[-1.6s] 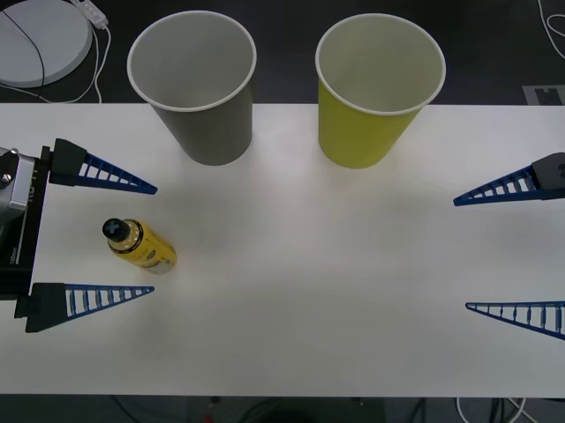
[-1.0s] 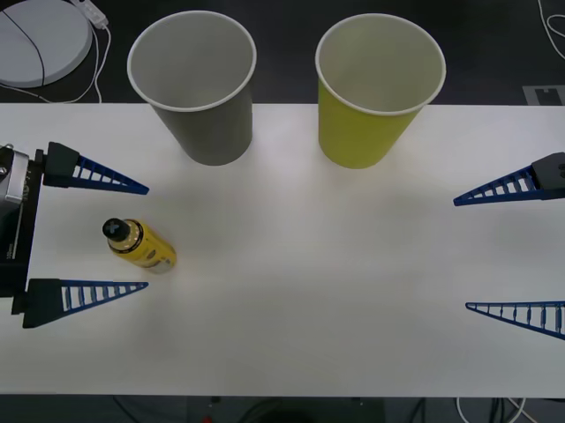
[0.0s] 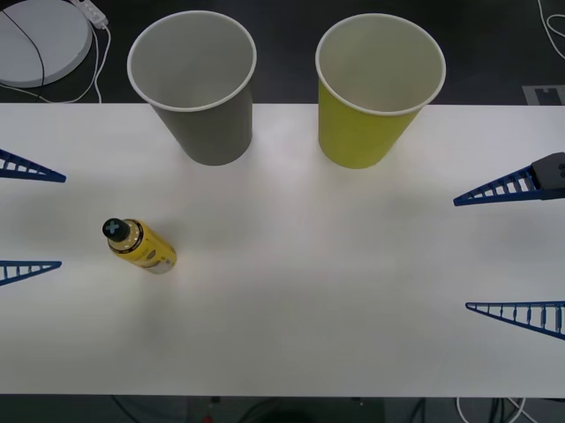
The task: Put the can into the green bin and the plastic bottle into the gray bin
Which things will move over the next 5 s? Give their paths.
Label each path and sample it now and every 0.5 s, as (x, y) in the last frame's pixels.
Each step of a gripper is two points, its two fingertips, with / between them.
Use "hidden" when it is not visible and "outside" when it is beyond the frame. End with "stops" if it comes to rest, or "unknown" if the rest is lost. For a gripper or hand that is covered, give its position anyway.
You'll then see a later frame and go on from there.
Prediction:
robot's left gripper: (62, 261)/(67, 182) (33, 279)/(36, 201) (2, 290)/(1, 215) outside (16, 316)/(9, 246) (48, 311)/(34, 246) (78, 305)/(57, 246) (101, 294)/(77, 239) (127, 282)/(103, 228) (148, 276)/(124, 223) (164, 267)/(139, 216)

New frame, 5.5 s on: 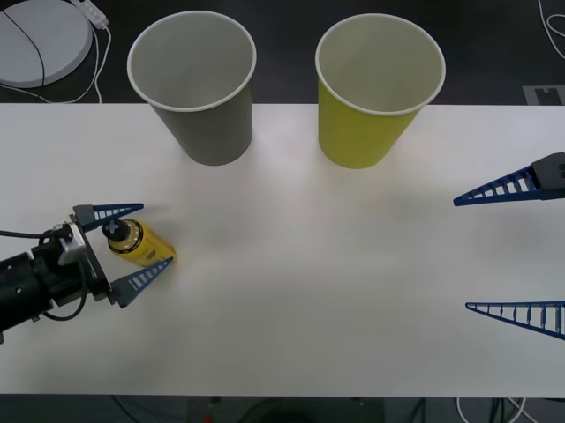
yellow-labeled plastic bottle: (141, 247) (142, 246) (144, 245) (144, 243) (139, 234) (127, 220) (109, 215) (83, 202) (48, 186) (25, 167) (11, 140)
robot's left gripper: (172, 259)/(145, 210) (176, 258)/(152, 212) (167, 241)/(160, 228) (168, 239)/(161, 226) (164, 228)/(157, 214) (153, 211)/(144, 199) (136, 205)/(126, 193) (112, 193)/(103, 181) (79, 181)/(70, 167) (62, 166)/(54, 151) (38, 138)/(31, 124)

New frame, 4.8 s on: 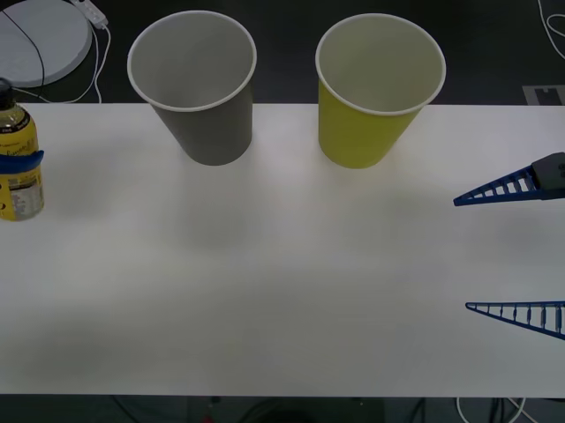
yellow-labeled plastic bottle: (11, 152) (11, 122) (13, 93) (28, 73) (43, 52) (67, 26) (99, 8) (133, 4) (160, 3) (175, 25) (189, 51)
robot's left gripper: (45, 150)/(38, 135) (32, 120)/(25, 105) (50, 97)/(42, 82) (71, 78)/(64, 64) (83, 60)/(78, 46) (104, 34)/(99, 21) (139, 5)/outside outside outside outside (218, 10)/outside

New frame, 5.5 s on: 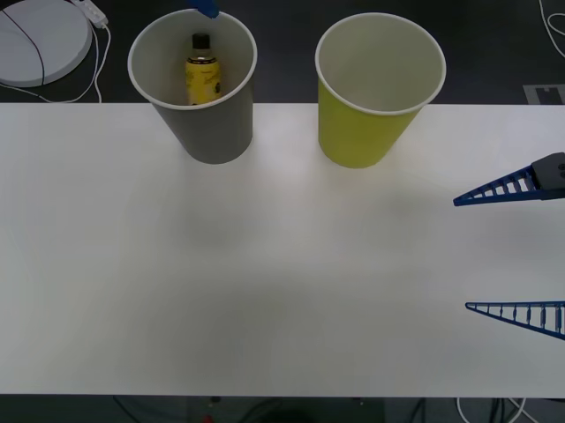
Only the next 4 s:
robot's left gripper: (213, 14)/outside (182, 32)/outside (143, 59)/(122, 9) (115, 91)/(103, 39) (122, 135)/(112, 76) (122, 193)/(119, 124) (93, 240)/(102, 162) (80, 269)/(97, 187) (80, 277)/(98, 192)

